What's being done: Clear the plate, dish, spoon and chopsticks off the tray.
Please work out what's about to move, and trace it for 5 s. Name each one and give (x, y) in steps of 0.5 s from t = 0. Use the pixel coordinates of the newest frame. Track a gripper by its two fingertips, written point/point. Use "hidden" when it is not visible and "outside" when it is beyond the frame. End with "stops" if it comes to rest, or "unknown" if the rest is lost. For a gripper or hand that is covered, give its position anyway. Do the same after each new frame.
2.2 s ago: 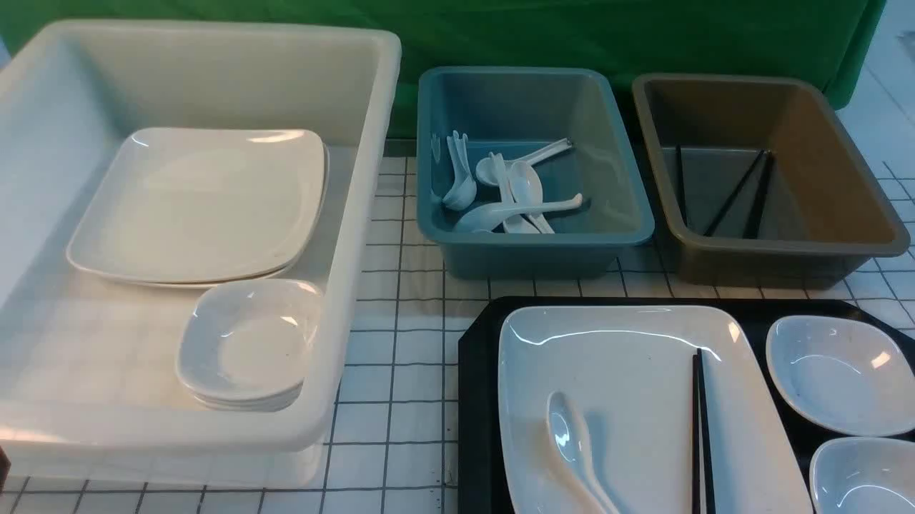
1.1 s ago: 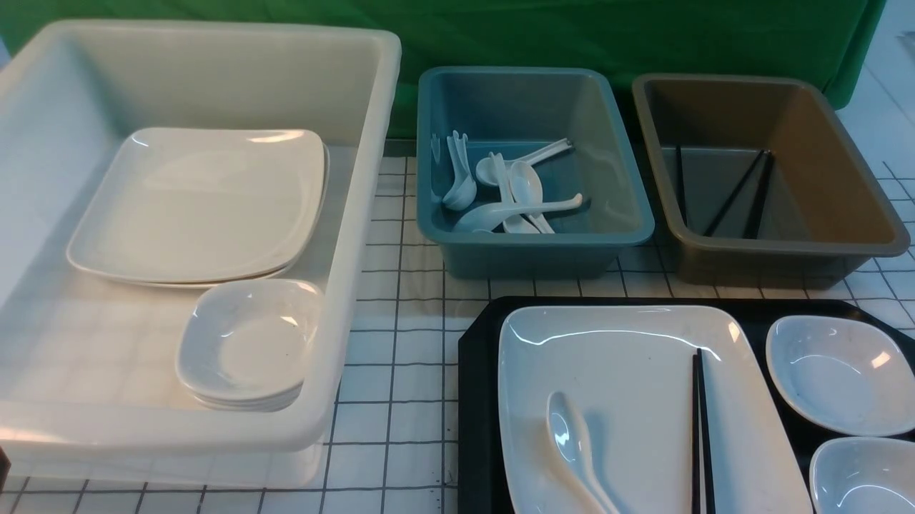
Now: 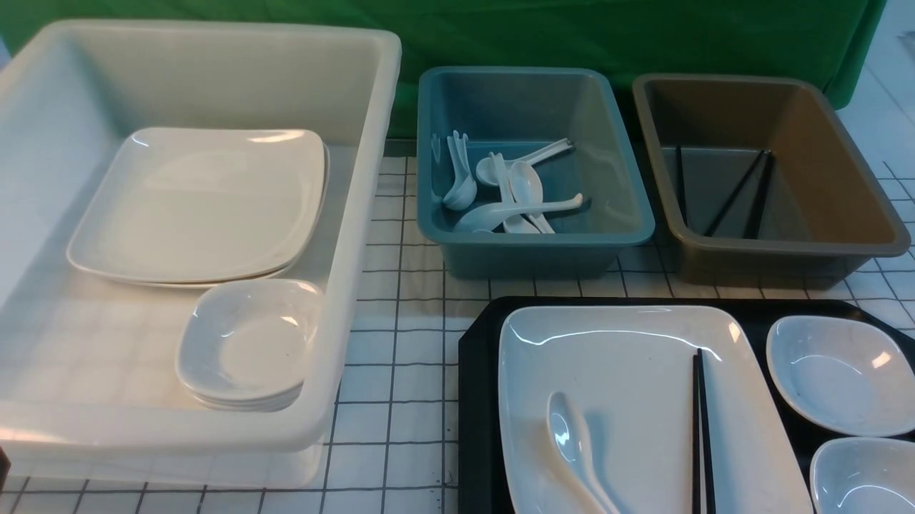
pair of black chopsticks: (702, 437) (702, 437) (702, 437) (701, 436) (700, 435) (700, 433) (761, 350) (838, 196) (805, 126) (715, 185) (705, 190)
robot's right gripper: outside outside (823, 507)/(863, 511) (732, 433)/(780, 426) (669, 426)/(714, 428) (679, 450)/(697, 449) (727, 355)/(748, 353) (871, 112)/(895, 111) (804, 61)/(822, 62) (765, 184)/(792, 190) outside

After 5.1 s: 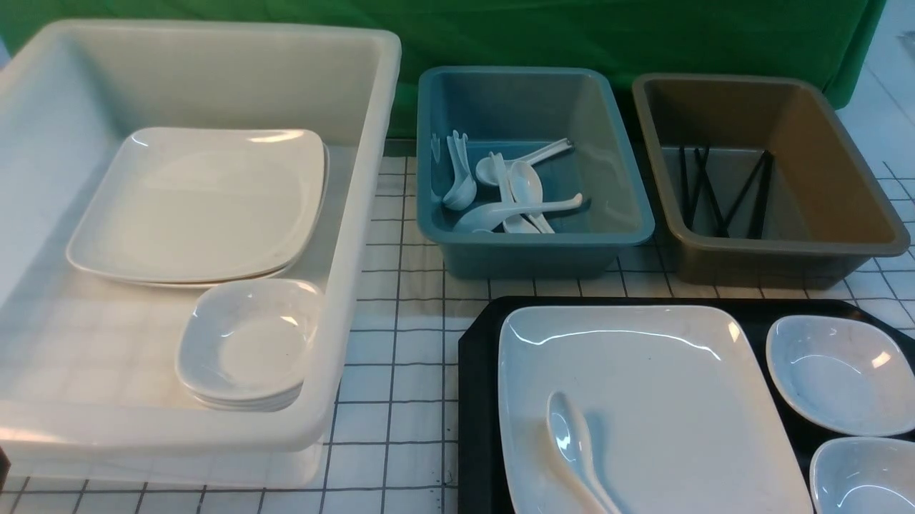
white soup spoon: (579, 454) (579, 454) (579, 454) (579, 454) (579, 454) (579, 454) (579, 454) (579, 454) (586, 456) (597, 327) (530, 105)
robot's left gripper: outside outside (10, 427)/(10, 425) outside (285, 321)/(287, 321) (516, 487)/(531, 493) (556, 452)/(613, 468) (571, 475)/(638, 481) (579, 474)/(617, 476) (606, 363)/(608, 363) (514, 46)/(516, 45)

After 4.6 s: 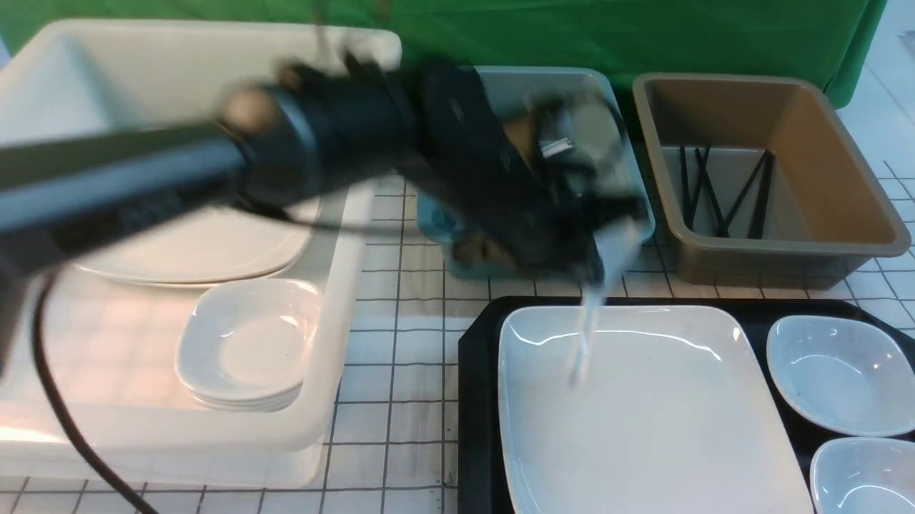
white soup spoon: (599, 294) (513, 57) (530, 141) (559, 196) (578, 200) (578, 200) (578, 200) (578, 200) (578, 200) hidden hidden
small white dish: (875, 488) (875, 488) (875, 488) (875, 488) (875, 488) (875, 488) (875, 488) hidden (808, 290) (465, 299) (206, 316)
robot's left gripper: (589, 269)/(591, 269) (510, 33)/(512, 32) (501, 80)/(519, 74) (460, 81)/(476, 79) (360, 51)/(361, 51) (323, 361)/(324, 361) (317, 356)/(319, 356) (319, 354)/(325, 354) (235, 252)/(257, 253) outside outside
robot's right gripper: outside outside outside outside outside outside/(857, 489) outside/(832, 511) (885, 474)/(896, 466) (846, 203)/(857, 197) (350, 216)/(356, 204) (246, 291)/(247, 279)

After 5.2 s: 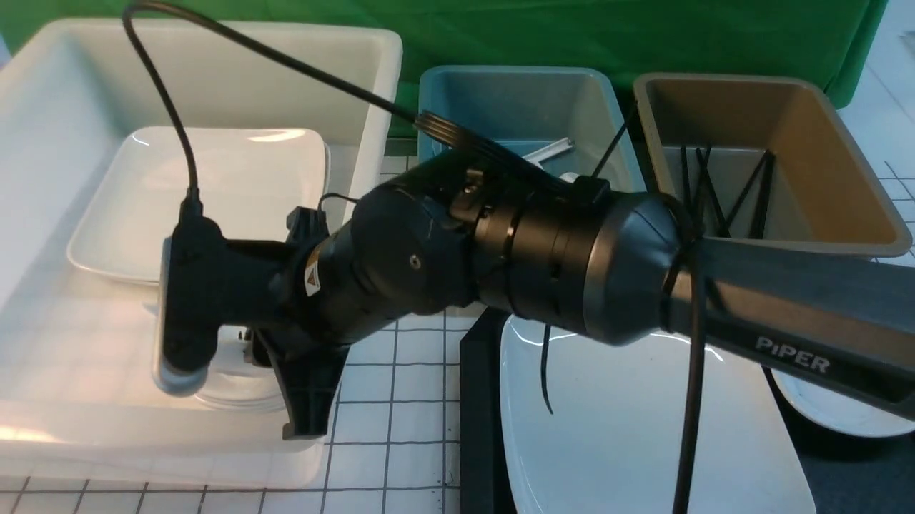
small white dish: (229, 331) (246, 335) stops
small white dish: (842, 376) (842, 376) (842, 376) (842, 376) (842, 376) (844, 377) (857, 377) (885, 354) (724, 317) (291, 315) (198, 325)
robot's left gripper: outside outside (0, 127)/(1, 127) outside outside outside outside (43, 159)/(43, 159) (42, 123)/(43, 123) (40, 131)/(41, 131) (39, 141)/(41, 140)
robot's right gripper: (255, 304)/(255, 290) (263, 306)/(269, 270) (747, 98)/(750, 94) (906, 480)/(910, 478) (832, 424)/(857, 390) (803, 426)/(816, 384) (806, 411)/(810, 395) (883, 359)/(888, 350) (733, 264)/(740, 256) (267, 283)/(272, 272) (229, 313)/(231, 302)

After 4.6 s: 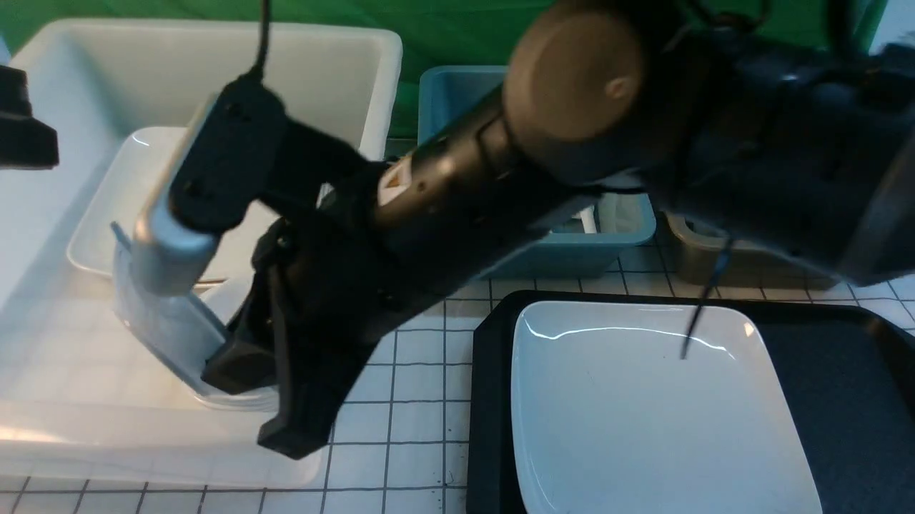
small white dish: (176, 314) (205, 329) (238, 333) stops
large white square plate: (658, 418) (658, 418) (658, 418) (658, 418) (658, 418) (658, 418) (658, 418) (658, 418) (678, 422) (712, 428) (745, 434)
robot's left gripper: (40, 140)/(41, 140) (39, 141)/(41, 140) (53, 153)/(54, 152) (99, 151)/(101, 149) (203, 161)/(215, 158) (257, 187)/(272, 186) (254, 194)/(270, 194) (251, 223)/(268, 222) (249, 227)/(268, 226) (307, 361)/(325, 356) (456, 465)/(482, 464)
robot's right gripper: (230, 296)/(234, 284) (231, 321)/(232, 308) (237, 330)/(250, 287) (525, 126)/(527, 121) outside (852, 460)/(856, 460) (816, 429)/(858, 435) (788, 411)/(833, 412) (820, 420)/(837, 419) (901, 422)/outside outside

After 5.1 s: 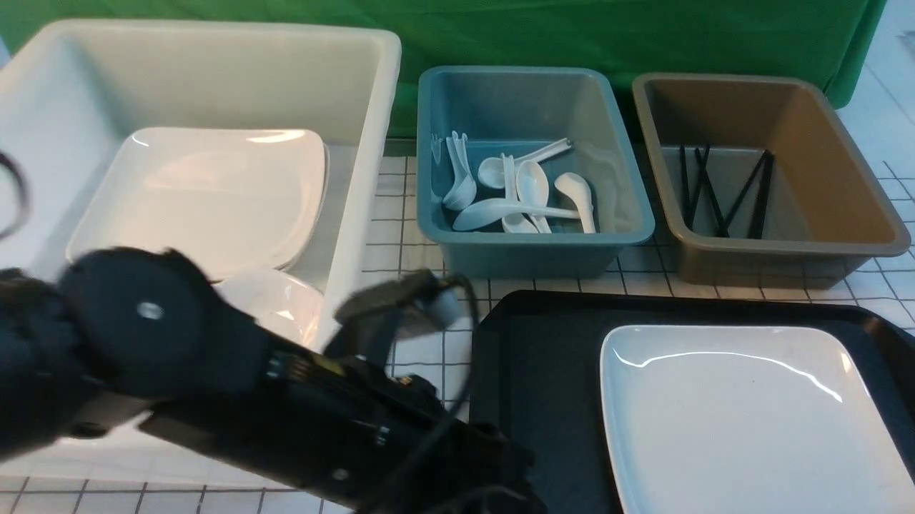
large white square plate: (752, 435) (752, 435) (753, 435) (762, 434) (774, 436) (719, 401) (530, 225) (202, 48) (141, 61) (153, 120) (170, 174)
robot's left gripper: (491, 500)/(523, 501) outside (608, 505)/(664, 513) (618, 484)/(664, 489) (644, 457)/(648, 458) (622, 335)/(626, 335) (418, 86)/(422, 85) outside outside (48, 110)/(50, 108) (28, 135)/(40, 125)

